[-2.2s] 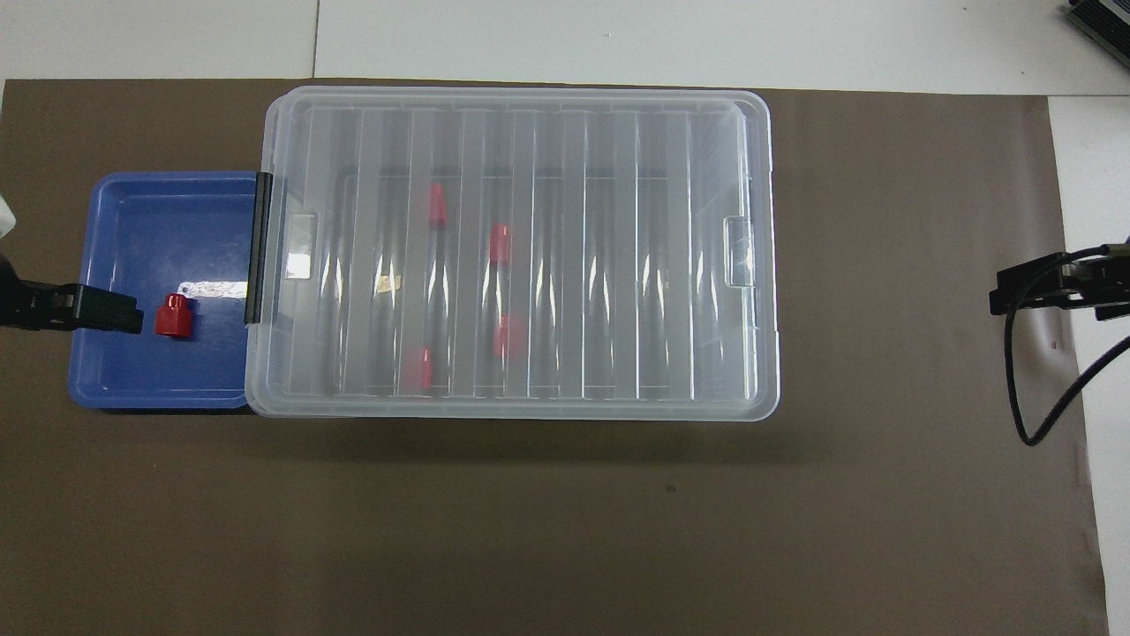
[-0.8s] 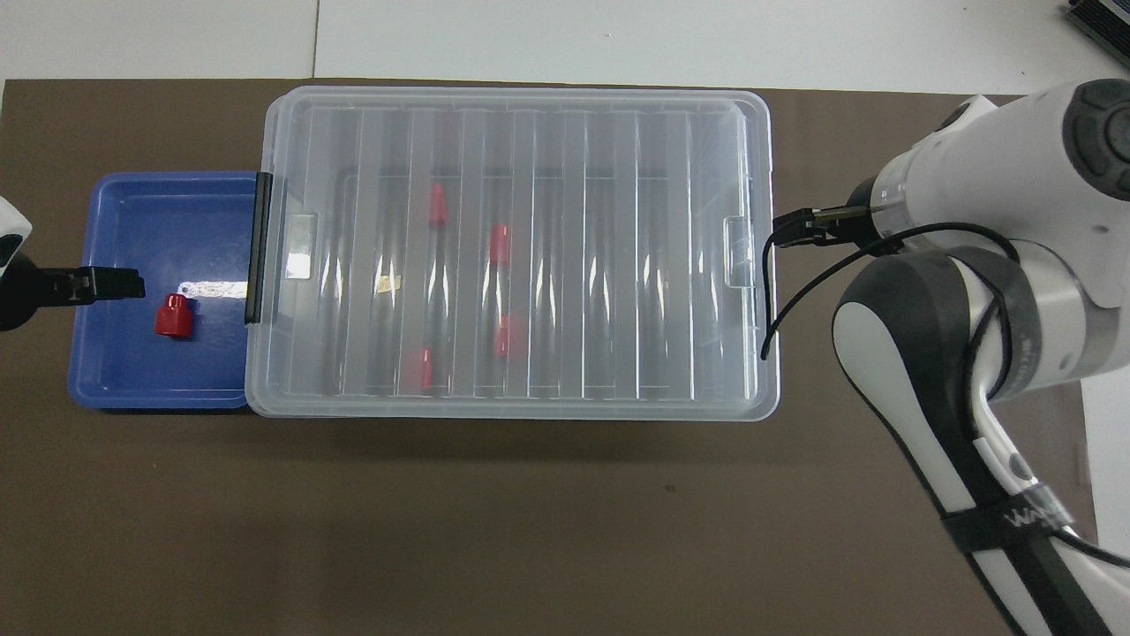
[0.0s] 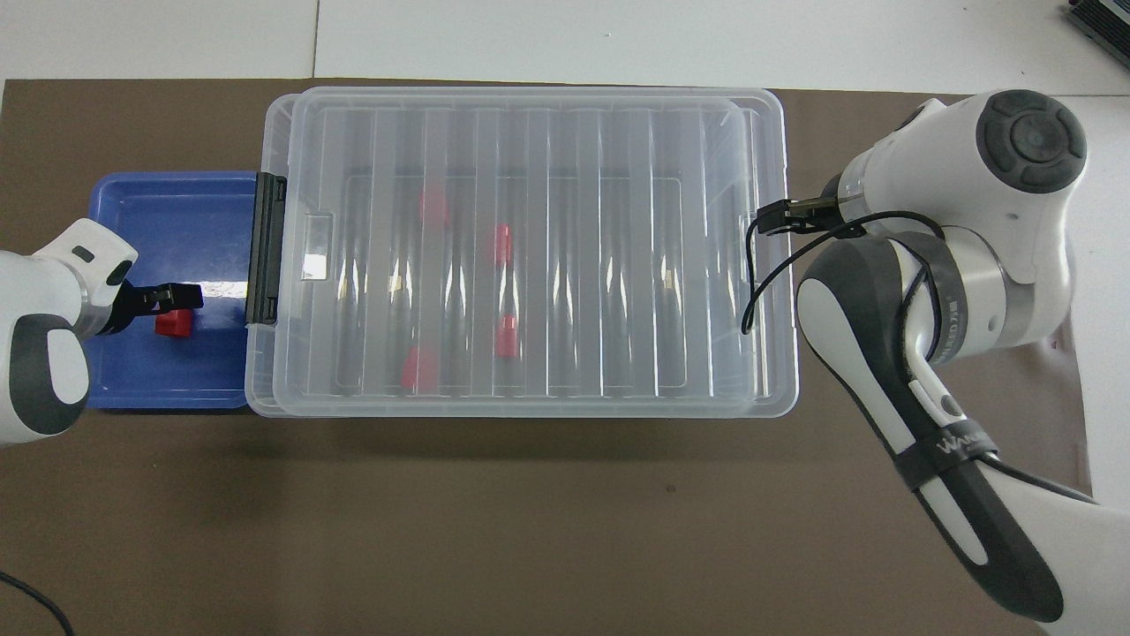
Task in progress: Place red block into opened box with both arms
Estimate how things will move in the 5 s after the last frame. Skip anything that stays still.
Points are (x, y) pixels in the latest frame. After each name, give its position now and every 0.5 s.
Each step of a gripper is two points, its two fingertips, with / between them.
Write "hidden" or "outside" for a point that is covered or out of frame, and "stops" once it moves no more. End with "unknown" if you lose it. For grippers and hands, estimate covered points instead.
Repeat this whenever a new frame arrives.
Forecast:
red block: (173, 316) (172, 317) (159, 303) (156, 279) (224, 260) (335, 261) (386, 276) (404, 288) stops
clear ribbed plastic lid: (537, 251) (599, 250) (651, 252) (690, 253) (714, 254) stops
robot's left gripper: (191, 297)/(127, 309) (194, 306)/(140, 314) (179, 301)/(155, 304) (155, 273)/(127, 277) (253, 243)/(224, 255) (349, 238)/(323, 247) (401, 262)/(378, 270) (410, 275)/(389, 281) (412, 276)/(386, 284) (411, 270)/(350, 290) (376, 278)/(305, 303)
robot's right gripper: (845, 222)/(773, 226) (907, 217)/(834, 219) (956, 220)/(881, 223) (995, 225)/(917, 229) (1032, 230)/(952, 234) (1043, 227)/(960, 231) (1088, 256)/(996, 253) (1128, 300)/(1027, 295) (1123, 300)/(1022, 296) (1112, 304)/(1013, 296) (1109, 307)/(1010, 299)

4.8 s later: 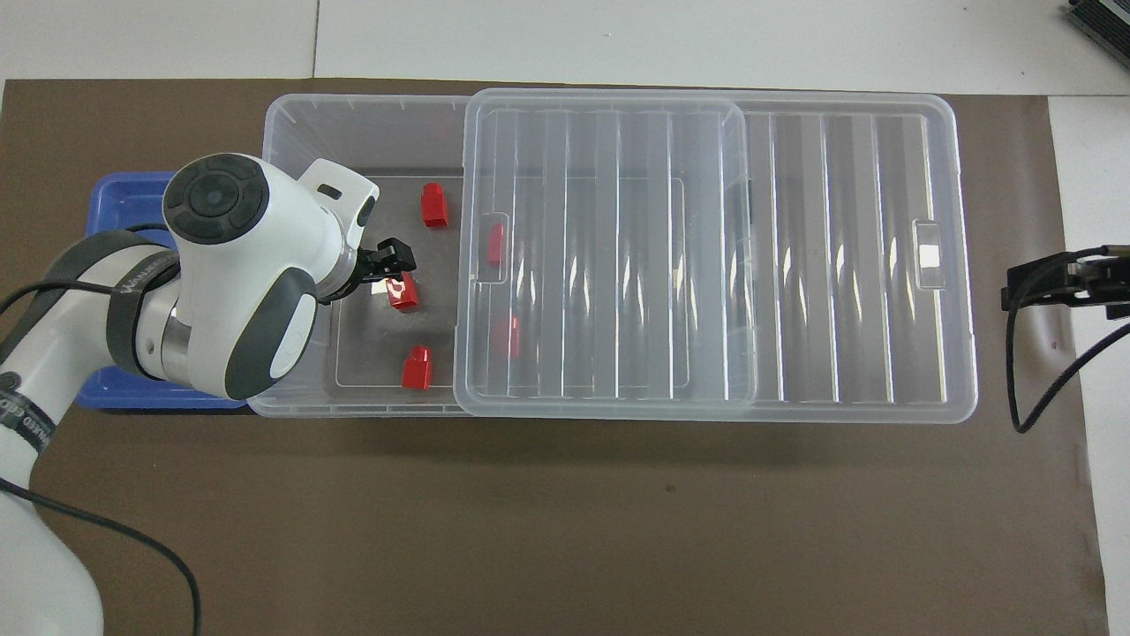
robot's left gripper: (392, 271)/(325, 293) (358, 273)/(281, 300) (271, 248)/(180, 277) (151, 261)/(55, 274) (172, 263)/(79, 276) (176, 263)/(85, 276) (189, 267)/(102, 281) (189, 266)/(102, 281) (190, 267)/(103, 282) (188, 268)/(101, 282) (173, 271)/(81, 287)

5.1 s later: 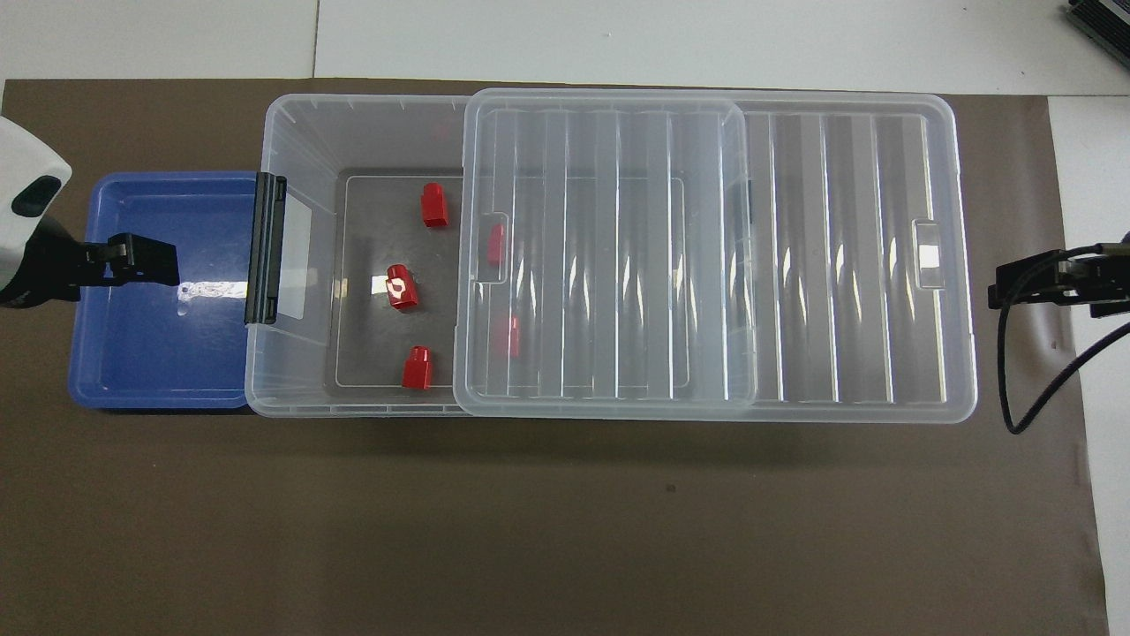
clear ribbed plastic lid: (713, 254) (713, 254) (713, 254) (713, 254) (713, 254) (695, 254) (630, 253) (569, 253) (536, 253) (528, 253) (519, 253)
robot's left gripper: (165, 272)/(71, 288) (148, 292)/(49, 308) stops
robot's right gripper: (1093, 305)/(996, 297) (1093, 305)/(996, 297) (1089, 303)/(1001, 297) (1098, 252)/(1089, 253) (1016, 220)/(1015, 220) (950, 203)/(949, 203) (879, 202)/(878, 202) (814, 208)/(813, 209) (790, 211)/(789, 211) (778, 219)/(778, 219) (771, 221)/(770, 221)

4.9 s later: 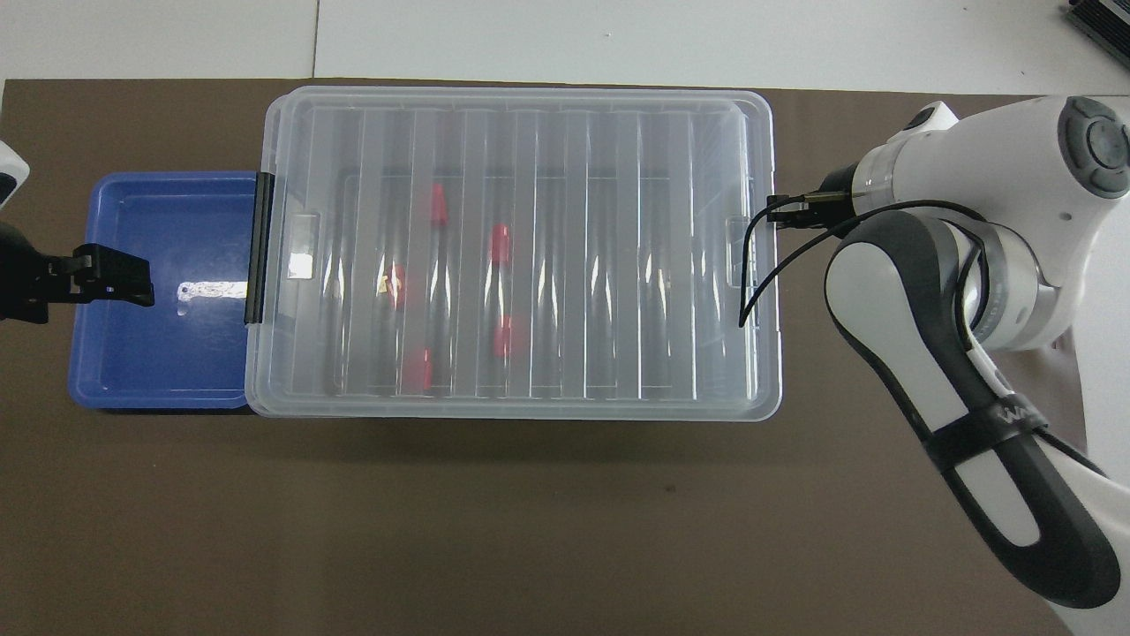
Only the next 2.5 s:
robot's right gripper: (773, 220)/(772, 220) (772, 222)/(772, 222) (899, 222)/(848, 224) (1077, 311)/(978, 299) (1101, 338)/(1003, 325) (1096, 334)/(998, 326)

